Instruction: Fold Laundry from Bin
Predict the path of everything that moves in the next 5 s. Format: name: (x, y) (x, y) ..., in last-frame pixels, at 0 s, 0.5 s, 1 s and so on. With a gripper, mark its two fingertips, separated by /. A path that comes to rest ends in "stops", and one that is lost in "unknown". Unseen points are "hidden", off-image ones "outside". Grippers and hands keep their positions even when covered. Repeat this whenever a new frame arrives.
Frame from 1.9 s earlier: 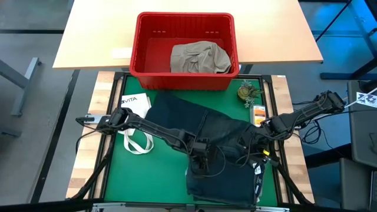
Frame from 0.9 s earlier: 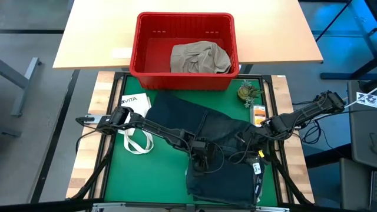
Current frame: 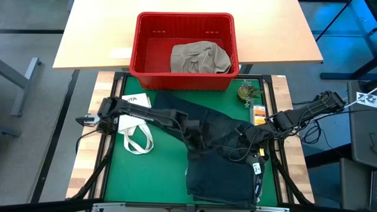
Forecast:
dark blue jeans: (212, 147) (212, 147) (212, 147) (212, 147) (212, 147) (212, 147) (212, 147) (213, 147) (216, 148) (220, 150) (224, 152)
left gripper: (193, 155)/(203, 153) (173, 132)/(183, 128) (158, 119)/(169, 115) (152, 121)/(162, 117) (148, 118)/(158, 115) (149, 116)/(157, 114) (154, 113)/(157, 112) (160, 107)/(162, 106) (173, 104)/(174, 103) (193, 107)/(194, 105) (220, 111)/(221, 109)

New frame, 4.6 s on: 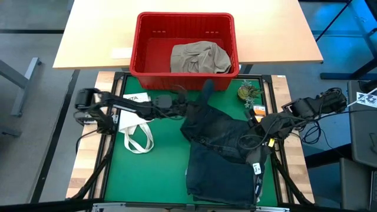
left gripper: (197, 107)/(199, 105) (226, 112)/(227, 110) (237, 127)/(238, 125) (239, 137)/(240, 135) (239, 142)/(241, 139) (236, 144)/(241, 138) (229, 133)/(236, 127) (223, 122)/(230, 117) (211, 131)/(219, 129) (201, 140)/(209, 138) (194, 141)/(201, 140)
right gripper: (241, 154)/(244, 157) (241, 153)/(244, 156) (240, 152)/(244, 155) (240, 152)/(244, 155) (240, 152)/(244, 155) (241, 152)/(245, 155) (244, 154)/(248, 156) (247, 155)/(251, 158) (247, 157)/(252, 159) (244, 156)/(250, 157) (240, 150)/(245, 151)

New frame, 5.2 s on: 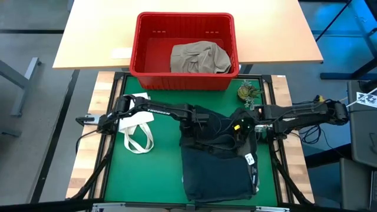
left gripper: (190, 140)/(197, 139) (188, 139)/(196, 138) (190, 140)/(197, 140) (192, 145)/(199, 144) (194, 149)/(202, 148) (196, 143)/(205, 141) (198, 133)/(207, 132) (200, 124)/(209, 123) (201, 121)/(210, 119) (201, 119)/(211, 118) (199, 122)/(208, 121)
right gripper: (237, 147)/(243, 148) (241, 135)/(247, 137) (240, 148)/(247, 150) (239, 151)/(246, 153) (239, 153)/(245, 156) (241, 150)/(247, 152) (243, 146)/(249, 147) (245, 142)/(252, 142) (245, 139)/(252, 139) (245, 136)/(252, 136) (240, 128)/(248, 129)

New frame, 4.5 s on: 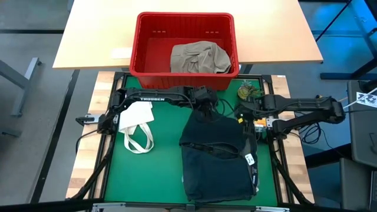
left gripper: (201, 119)/(211, 118) (199, 122)/(208, 121) (198, 122)/(207, 121) (197, 121)/(205, 120) (196, 120)/(204, 119) (192, 117)/(200, 116) (191, 115)/(199, 114) (194, 113)/(202, 112) (198, 111)/(207, 109) (200, 109)/(209, 107) (202, 109)/(211, 107)
right gripper: (245, 136)/(252, 136) (240, 128)/(248, 129) (236, 127)/(244, 128) (234, 128)/(242, 130) (232, 130)/(241, 131) (234, 129)/(242, 130) (239, 127)/(246, 128) (242, 127)/(247, 127) stops

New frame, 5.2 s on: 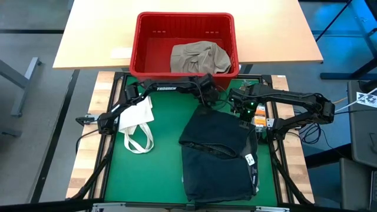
dark blue jeans: (219, 156) (219, 156) (219, 156) (219, 156) (218, 154) (218, 151) (217, 148) (218, 151) (219, 154) (220, 159) (220, 164)
left gripper: (202, 110)/(212, 108) (202, 115)/(210, 114) (203, 116)/(207, 116) (203, 117)/(205, 116) (200, 114)/(203, 113) (196, 110)/(199, 109) (192, 110)/(194, 110) (189, 120)/(192, 120) (185, 130)/(187, 130) (184, 143)/(186, 143) (183, 157)/(185, 157)
right gripper: (243, 127)/(245, 127) (243, 127)/(245, 127) (243, 127)/(245, 127) (243, 127)/(245, 127) (245, 123)/(247, 124) (247, 120)/(249, 121) (250, 122)/(252, 123) (255, 133)/(258, 134) (262, 138)/(264, 139) (262, 144)/(264, 145) (252, 145)/(254, 147)

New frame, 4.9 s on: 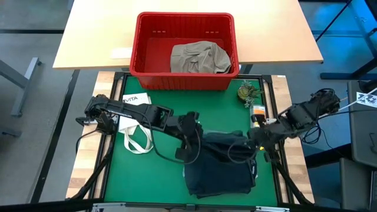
left gripper: (183, 155)/(185, 155) (184, 167)/(186, 167) (183, 175)/(186, 176) (183, 182)/(185, 183) (181, 183)/(186, 185) (182, 180)/(190, 183) (188, 171)/(197, 173) (191, 165)/(200, 166) (193, 160)/(202, 160) stops
right gripper: (253, 145)/(254, 147) (252, 148)/(253, 150) (256, 155)/(258, 157) (253, 162)/(254, 164) (251, 163)/(253, 170) (253, 165)/(254, 175) (252, 169)/(252, 181) (248, 163)/(250, 170) (243, 155)/(250, 153) (240, 151)/(249, 148) (241, 157)/(250, 151)

